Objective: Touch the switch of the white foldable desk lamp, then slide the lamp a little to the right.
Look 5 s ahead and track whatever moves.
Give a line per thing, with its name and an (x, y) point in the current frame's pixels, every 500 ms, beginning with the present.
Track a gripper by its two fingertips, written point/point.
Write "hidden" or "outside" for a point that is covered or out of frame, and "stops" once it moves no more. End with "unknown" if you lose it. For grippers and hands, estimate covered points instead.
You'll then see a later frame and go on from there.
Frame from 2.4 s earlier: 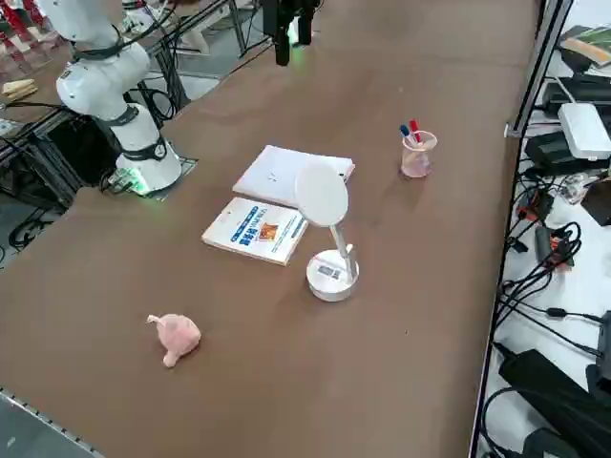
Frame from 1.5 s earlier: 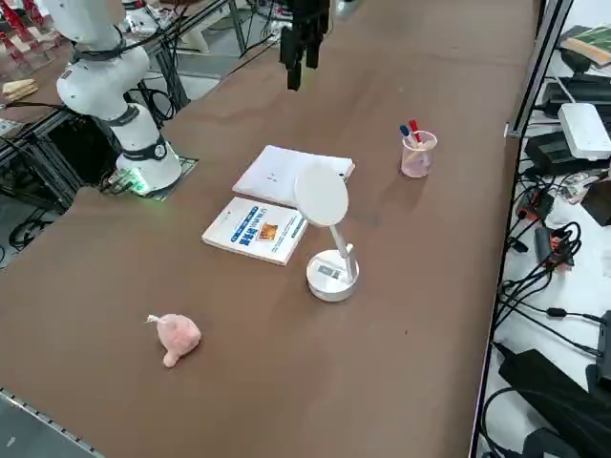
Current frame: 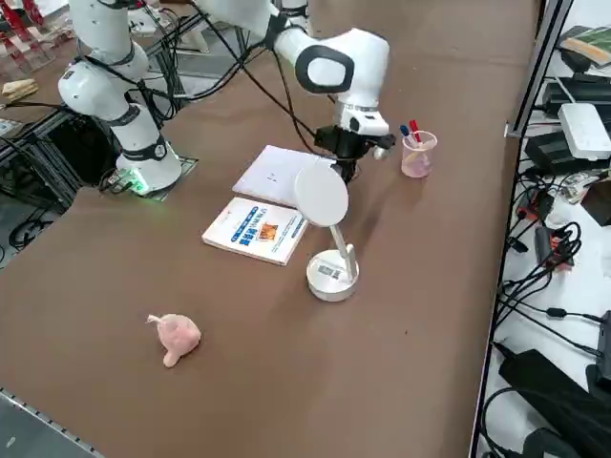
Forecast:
gripper: (330, 215)/(341, 203) (329, 238)/(339, 226) (330, 249)/(339, 236) (333, 252)/(341, 239) (333, 257)/(342, 242) (335, 257)/(344, 242) (338, 257)/(347, 242) (340, 256)/(348, 241) (339, 252)/(348, 239) (346, 226)/(347, 216) (358, 224)/(341, 216)

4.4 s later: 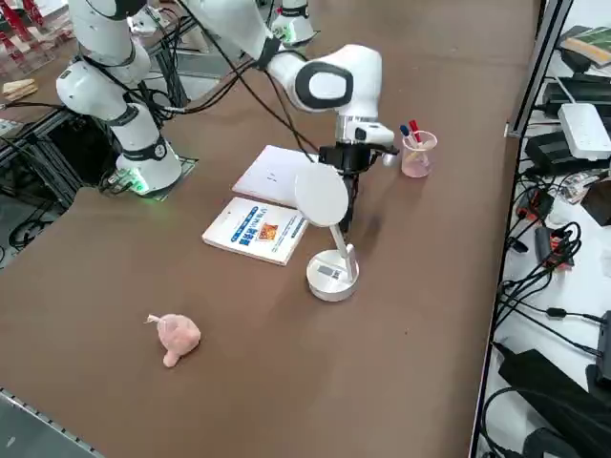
white foldable desk lamp: (327, 233) (327, 233) (327, 233) (327, 233) (327, 233) (327, 233) (327, 233) (326, 234) (325, 236) (325, 235) (297, 239)
gripper: (343, 231)/(348, 220) (355, 223)/(343, 214) (366, 230)/(338, 223) (372, 232)/(336, 227) (372, 239)/(335, 233) (374, 252)/(337, 246) (369, 256)/(333, 249) (359, 263)/(336, 258) (351, 263)/(343, 261) (350, 263)/(343, 261) (339, 261)/(333, 259)

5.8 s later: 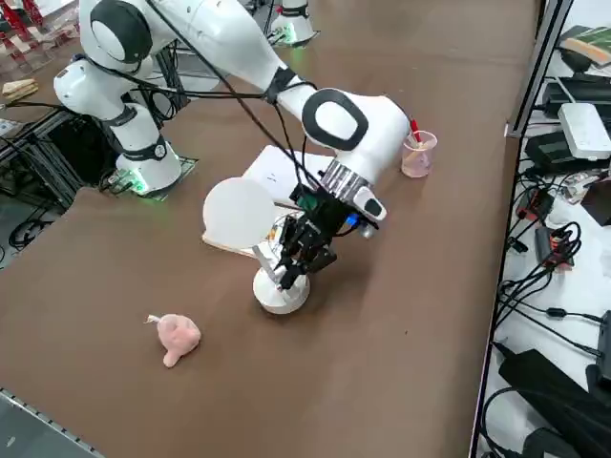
white foldable desk lamp: (257, 244) (251, 246) (245, 248) (245, 249) (253, 249) stops
gripper: (282, 284)/(278, 279) (265, 289)/(263, 284) (261, 289)/(259, 284) (260, 292)/(258, 287) (265, 296)/(260, 284) (281, 297)/(268, 270) (334, 259)/(312, 237) (358, 185)/(333, 170) (328, 115)/(317, 98) (290, 60)/(297, 41) (250, 23)/(269, 5)

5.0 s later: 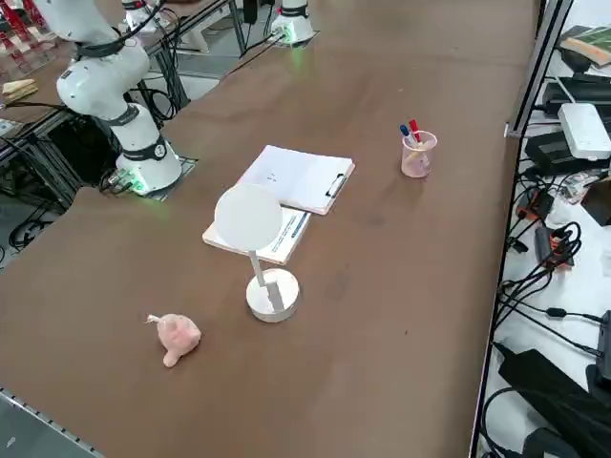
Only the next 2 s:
gripper: (250, 23)/(269, 5) (263, 15)/outside (281, 18)/outside (284, 45)/(310, 25) (290, 55)/(314, 34)

